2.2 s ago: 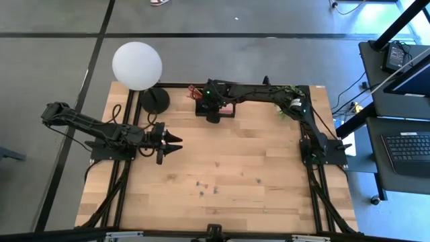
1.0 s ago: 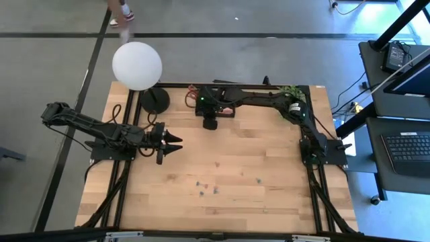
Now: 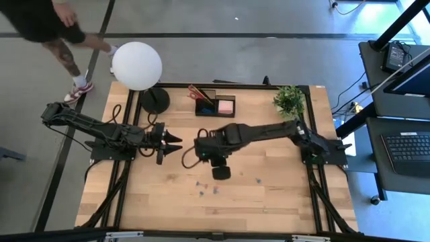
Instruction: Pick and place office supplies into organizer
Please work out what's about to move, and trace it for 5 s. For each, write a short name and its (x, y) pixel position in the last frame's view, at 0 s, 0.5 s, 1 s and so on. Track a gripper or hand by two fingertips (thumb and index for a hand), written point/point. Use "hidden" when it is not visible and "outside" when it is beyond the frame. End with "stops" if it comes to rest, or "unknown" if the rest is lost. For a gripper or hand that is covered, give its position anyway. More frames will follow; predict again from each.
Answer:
human hand: (75, 19)/(70, 26) (50, 50)/(44, 57) (24, 81)/(19, 88) (21, 89)/(14, 96) (23, 84)/(17, 90) (19, 78)/(12, 84) (21, 73)/(15, 79) (25, 73)/(19, 79) stops
robot's right gripper: (214, 163)/(213, 157) (216, 158)/(218, 153) (220, 164)/(222, 159) (218, 162)/(222, 158) (216, 163)/(219, 160) (214, 163)/(220, 156) (213, 166)/(222, 158) (216, 172)/(222, 165) (214, 167)/(218, 161) (211, 168)/(216, 162) (214, 165)/(220, 160)

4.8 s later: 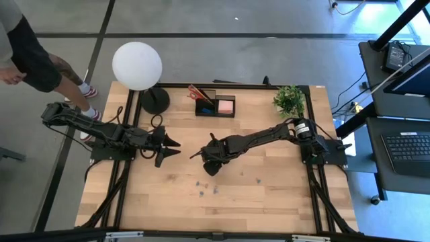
human hand: (26, 75)/(19, 81) (26, 77)/(20, 82) (27, 78)/(21, 83) (25, 78)/(19, 84) (20, 78)/(14, 83) (15, 77)/(9, 83) outside outside outside outside outside

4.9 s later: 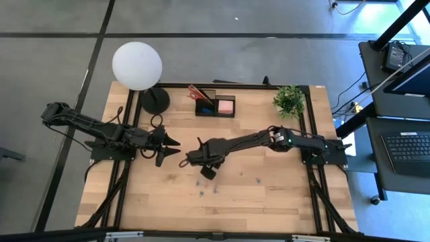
robot's right gripper: (218, 162)/(219, 160) (214, 135)/(215, 133) (204, 113)/(206, 111) (206, 106)/(208, 104) (208, 110)/(210, 108) (206, 110)/(209, 107) (208, 117)/(211, 113) (211, 154)/(214, 150) (204, 181)/(206, 175) (195, 183)/(196, 176) (198, 185)/(199, 179)

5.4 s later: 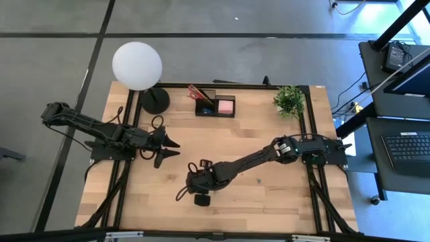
robot's right gripper: (197, 187)/(198, 181) (196, 189)/(198, 179) (197, 188)/(198, 178) (196, 186)/(198, 178) (196, 186)/(198, 178) (196, 187)/(197, 179) (198, 187)/(199, 180) (199, 185)/(200, 182) (201, 176)/(201, 173) (199, 132)/(201, 130) (203, 110)/(204, 108)

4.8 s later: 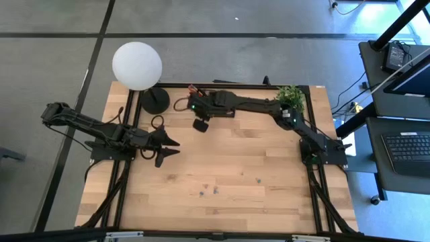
robot's right gripper: (202, 114)/(203, 111) (209, 108)/(210, 105) (209, 107)/(210, 105) (208, 107)/(210, 105) (208, 107)/(210, 104) (207, 114)/(209, 111) (205, 151)/(206, 147) (200, 176)/(201, 170) (202, 183)/(204, 174) (202, 192)/(204, 184) (206, 191)/(207, 183)

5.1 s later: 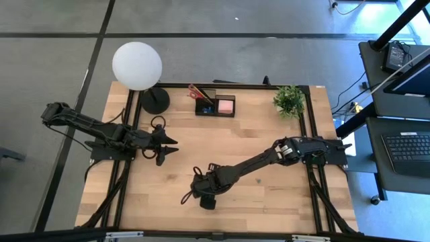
robot's right gripper: (206, 191)/(208, 183) (207, 188)/(208, 185) (208, 188)/(208, 185) (206, 170)/(207, 167) (205, 141)/(205, 138) (207, 114)/(208, 111) (207, 106)/(208, 104) (207, 107)/(208, 104) (207, 107)/(208, 104) (207, 107)/(208, 104) (210, 120)/(212, 116)

